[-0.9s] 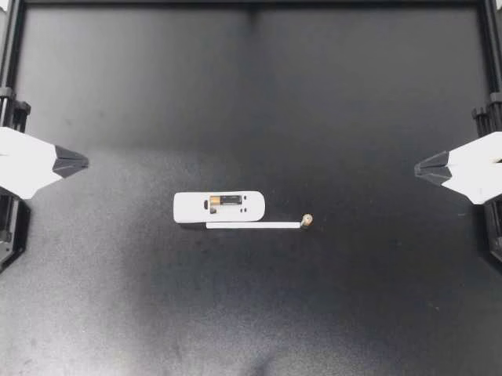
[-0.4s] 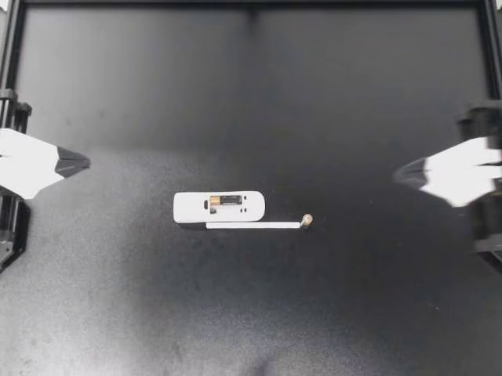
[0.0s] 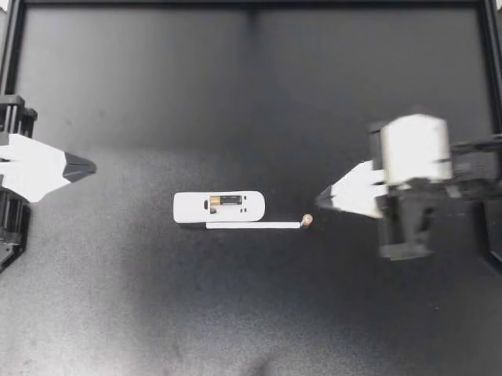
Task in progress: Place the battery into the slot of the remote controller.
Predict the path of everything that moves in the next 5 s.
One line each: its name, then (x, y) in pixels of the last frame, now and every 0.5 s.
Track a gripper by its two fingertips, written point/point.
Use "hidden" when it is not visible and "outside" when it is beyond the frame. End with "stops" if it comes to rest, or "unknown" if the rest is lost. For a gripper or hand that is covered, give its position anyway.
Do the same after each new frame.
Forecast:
black and copper battery: (305, 222) (305, 222) (305, 222) (305, 222) (305, 222) (304, 222) (295, 219) (261, 209) (246, 203) (240, 203) (235, 204)
robot's left gripper: (79, 164)/(79, 164) (84, 166)/(84, 166) (86, 168)/(86, 168) (86, 169)/(86, 169) (86, 169)/(86, 169) (86, 169)/(86, 169) (111, 177)/(111, 177) (157, 186)/(157, 186) (180, 197)/(180, 197) (186, 203)/(186, 203) (186, 203)/(186, 203)
robot's right gripper: (329, 199)/(329, 199) (316, 217)/(316, 204) (316, 234)/(316, 198) (312, 237)/(311, 202) (314, 236)/(313, 201) (314, 226)/(313, 211) (301, 221)/(300, 209) (272, 206)/(273, 193) (258, 207)/(259, 196) (254, 206)/(255, 195) (249, 207)/(250, 196)

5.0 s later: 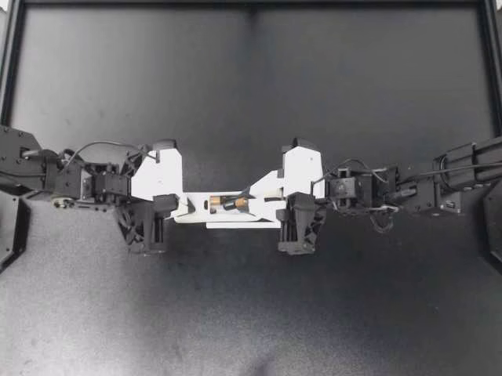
black and copper battery: (235, 204) (233, 206) (231, 207) (228, 209) stops
robot's left gripper: (186, 203)/(186, 203) (186, 203)/(186, 203) (186, 203)/(186, 203) (186, 203)/(186, 203) (186, 203)/(186, 203) (186, 203)/(186, 203) (186, 203)/(186, 203) (187, 203)/(187, 203) (187, 203)/(187, 203) (207, 195)/(207, 195) (227, 199)/(227, 199)
robot's right gripper: (249, 207)/(250, 196) (246, 210)/(247, 199) (245, 213)/(246, 202) (242, 221)/(244, 195) (242, 197)/(255, 184) (265, 195)/(266, 195) (258, 201)/(259, 201) (253, 205)/(254, 205) (250, 209)/(251, 209) (265, 205)/(266, 205) (289, 188)/(290, 187)

